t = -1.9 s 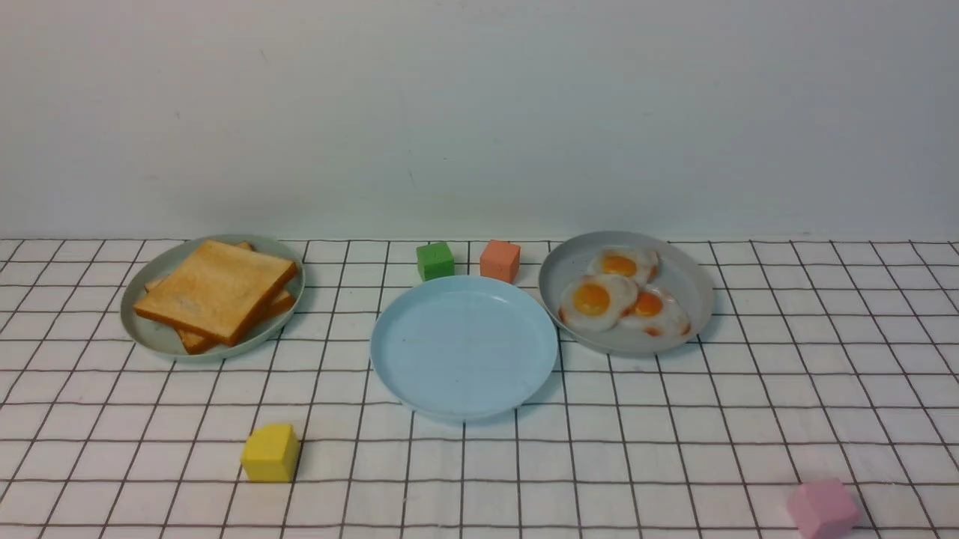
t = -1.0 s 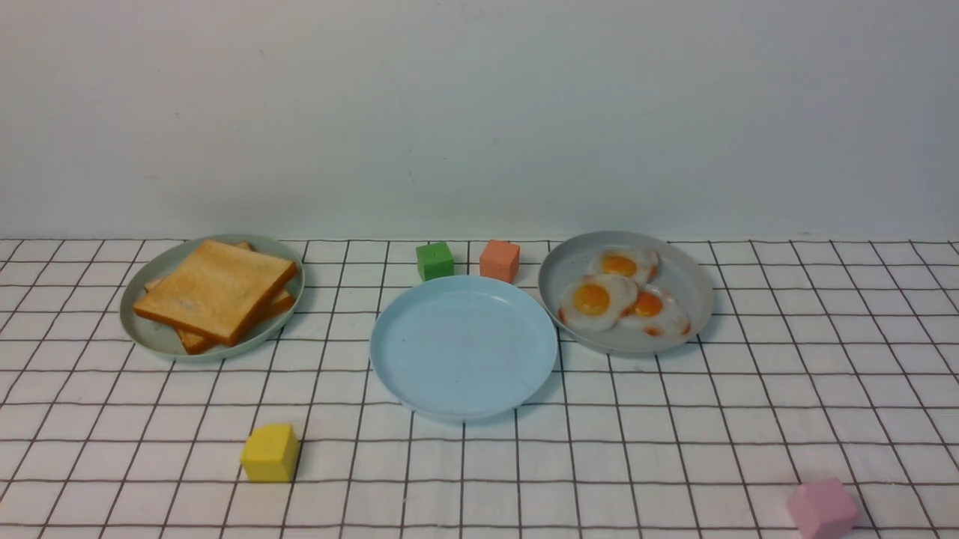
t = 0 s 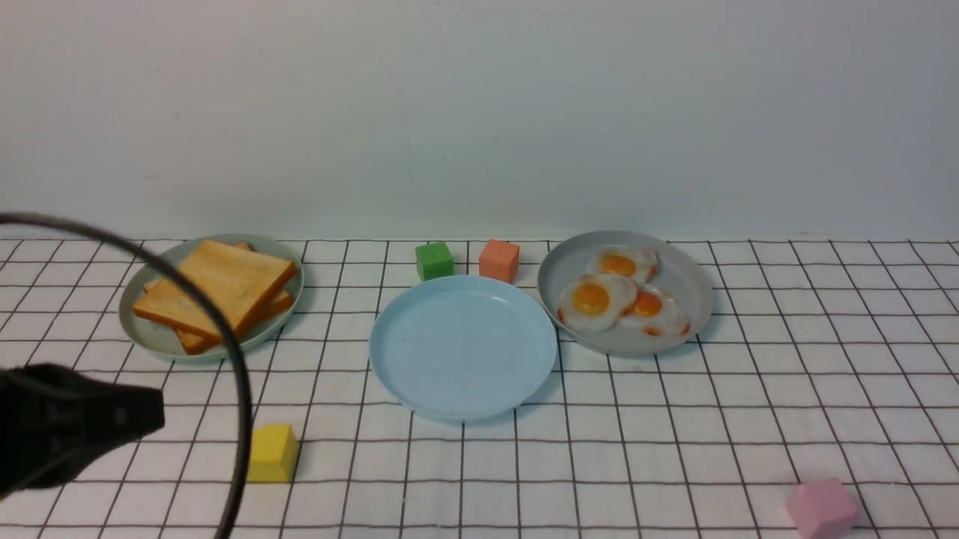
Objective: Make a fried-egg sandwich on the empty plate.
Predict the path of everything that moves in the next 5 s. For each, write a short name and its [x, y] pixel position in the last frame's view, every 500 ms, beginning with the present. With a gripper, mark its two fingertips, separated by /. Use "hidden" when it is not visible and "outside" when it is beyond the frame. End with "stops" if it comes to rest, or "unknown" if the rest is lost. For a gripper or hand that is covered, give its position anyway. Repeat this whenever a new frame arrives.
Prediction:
toast slice: [216, 289] [216, 289] [216, 289] [216, 289] [216, 289] [214, 289] [385, 301] [457, 334] [463, 352] stops
robot's left gripper: [149, 412]/[152, 412] [271, 387]/[273, 387] [222, 290]/[222, 290] [240, 261]/[262, 263] [233, 288]/[276, 302] [243, 292]/[261, 298] [376, 232]/[379, 234] [494, 333]/[497, 337] [467, 328]/[508, 359] [442, 123]/[442, 123] [297, 314]/[297, 314]
robot's right gripper: outside outside outside outside outside outside outside outside outside [747, 323]/[759, 322] [653, 265]/[681, 266]

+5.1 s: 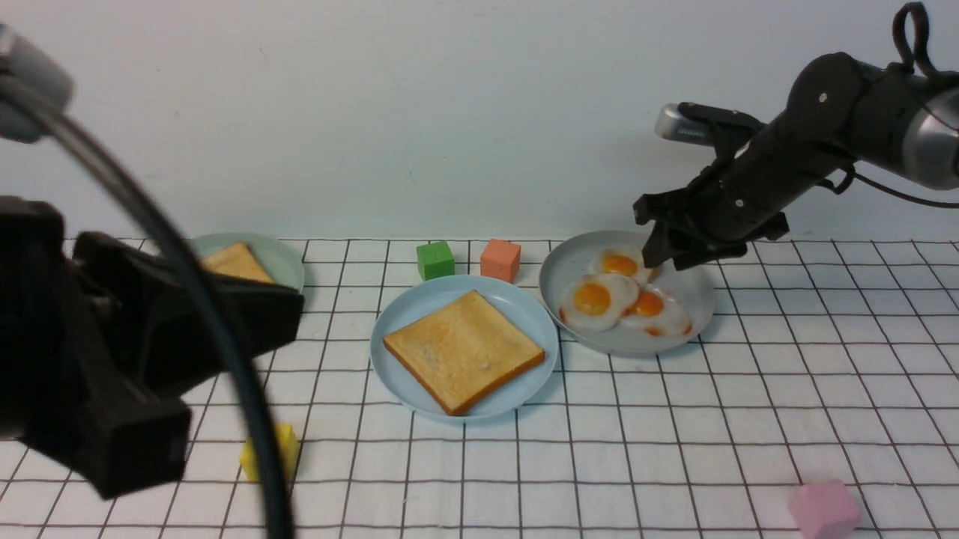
fried egg: [598, 301] [598, 301] [598, 301] [597, 298] [608, 283] [622, 266] [556, 287] [458, 328] [462, 345] [466, 352] [466, 352]
robot's left gripper: [289, 314]/[289, 314] [274, 284]/[274, 284] [274, 295]/[274, 295] [274, 296]/[274, 296] [275, 298]/[275, 298] [275, 291]/[275, 291] [261, 286]/[261, 286] [292, 299]/[293, 300] [312, 331]/[314, 333] [313, 317]/[313, 317] [247, 315]/[252, 316]
robot's right gripper: [645, 258]/[673, 260] [614, 275]/[650, 280] [601, 271]/[635, 277] [599, 273]/[633, 278] [608, 278]/[628, 281] [638, 241]/[644, 242] [548, 234]/[553, 236] [480, 284]/[485, 286] [510, 286]/[551, 297] [739, 266]/[741, 266] [844, 290]/[847, 289]

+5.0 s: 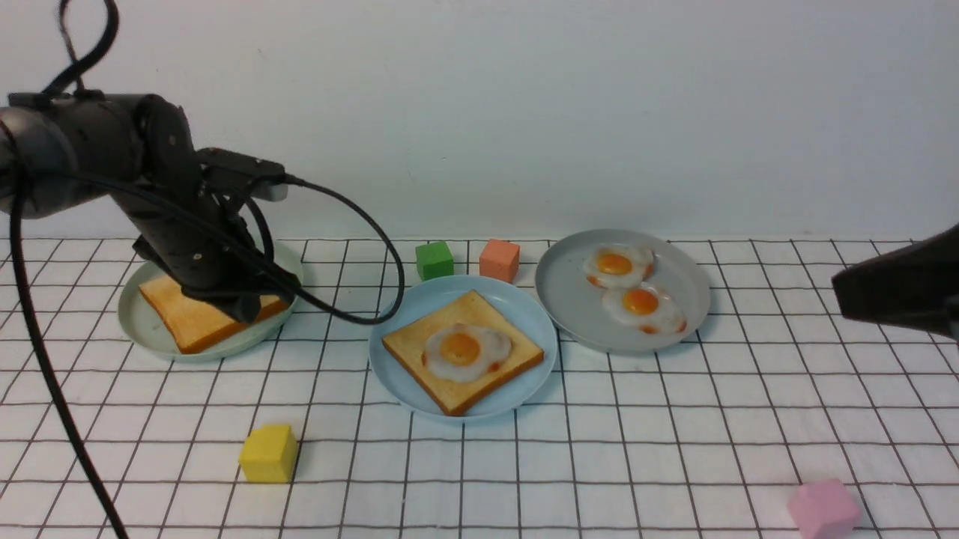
toast slice: [216, 298] [216, 298] [263, 269] [311, 241] [364, 254] [420, 296] [469, 332] stops
robot's left gripper: [252, 311]/[255, 312] [216, 289]/[247, 306] [222, 317]/[249, 333] [252, 268]/[256, 270] [477, 328]/[480, 331] [488, 352]/[500, 364] [465, 274]/[494, 292] [294, 316]/[294, 316] [127, 529]/[127, 529] outside outside
robot's right gripper: [843, 294]/[845, 292] [828, 339]/[830, 336] [830, 372]/[833, 368] [850, 383]/[854, 378] outside outside outside outside outside outside outside

